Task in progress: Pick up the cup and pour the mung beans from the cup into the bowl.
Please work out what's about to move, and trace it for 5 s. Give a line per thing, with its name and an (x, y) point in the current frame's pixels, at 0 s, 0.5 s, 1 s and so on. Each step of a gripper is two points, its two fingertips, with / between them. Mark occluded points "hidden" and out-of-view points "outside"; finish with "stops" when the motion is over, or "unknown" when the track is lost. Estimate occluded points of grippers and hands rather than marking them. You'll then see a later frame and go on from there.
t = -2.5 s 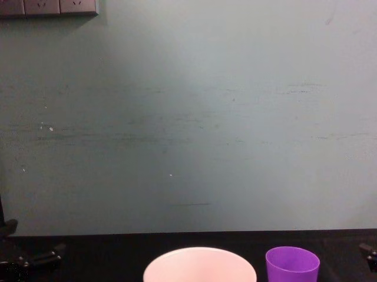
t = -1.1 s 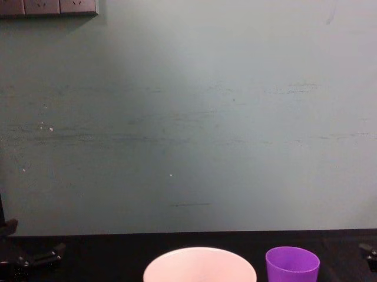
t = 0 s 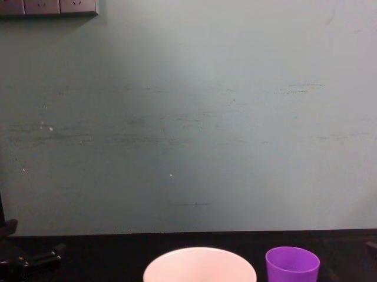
right gripper: (367, 247)/(376, 225) (356, 264)/(376, 243) outside outside outside (278, 281)/(323, 272) (270, 281)/(314, 266) (264, 278)/(306, 261) (260, 275)/(303, 256) (260, 275)/(303, 257) (262, 271)/(305, 254)

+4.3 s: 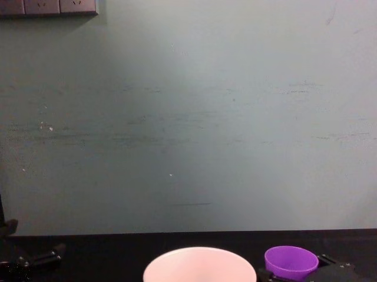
purple plastic cup: (291, 278) (292, 277) (295, 271) (303, 257) (330, 195) (333, 167) (333, 157) stops
right gripper: (259, 276)/(303, 257) (260, 274)/(303, 257) (265, 266)/(308, 250) (274, 249)/(319, 234) (299, 180)/(347, 170) (301, 151)/(349, 144) (302, 141)/(350, 134) stops

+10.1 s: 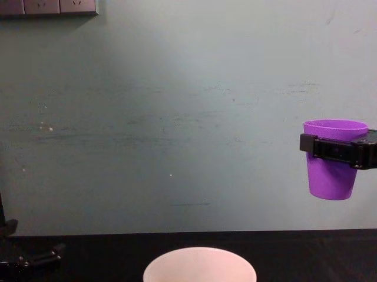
purple plastic cup: (333, 158) (323, 155) (308, 153) (270, 182) (266, 194) (269, 201) (264, 207) (257, 211) (250, 215) stops
mung beans: hidden hidden hidden hidden hidden hidden hidden hidden (245, 227) (242, 232) (239, 236)
right gripper: (302, 142)/(350, 135) (292, 140)/(337, 132) (278, 140)/(319, 131) (239, 183)/(273, 156) (239, 210)/(262, 169) (247, 226)/(254, 176) (243, 231)/(245, 180) (239, 237)/(235, 188) (235, 243)/(226, 195) (237, 246)/(222, 199) (242, 246)/(220, 200)

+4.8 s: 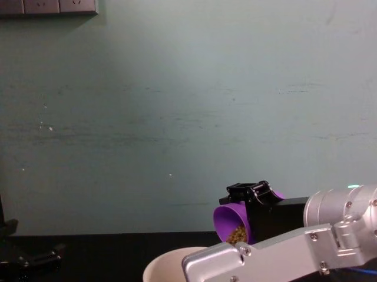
purple plastic cup: (249, 219) (252, 214) (254, 209) (252, 206) (266, 184) (307, 168) (326, 185) (338, 198) (338, 199) (337, 225) (324, 247)
right gripper: (239, 248)/(220, 201) (245, 243)/(221, 199) (252, 238)/(221, 198) (248, 236)/(218, 195) (252, 213)/(243, 164) (276, 181)/(306, 140) (294, 188)/(331, 158) (306, 195)/(347, 172) (306, 195)/(347, 173) (306, 218)/(348, 200) (295, 239)/(338, 223)

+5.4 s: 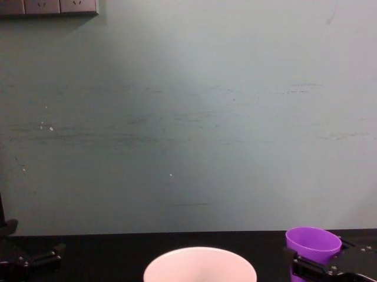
purple plastic cup: (312, 261) (311, 265) (311, 268) (311, 272) (312, 271) (312, 276) stops
right gripper: (285, 255)/(327, 240) (284, 258)/(327, 243) (284, 262)/(327, 246) (283, 265)/(326, 248) (284, 264)/(327, 248) (280, 267)/(322, 248) (280, 261)/(321, 244) (289, 237)/(332, 219) outside outside outside

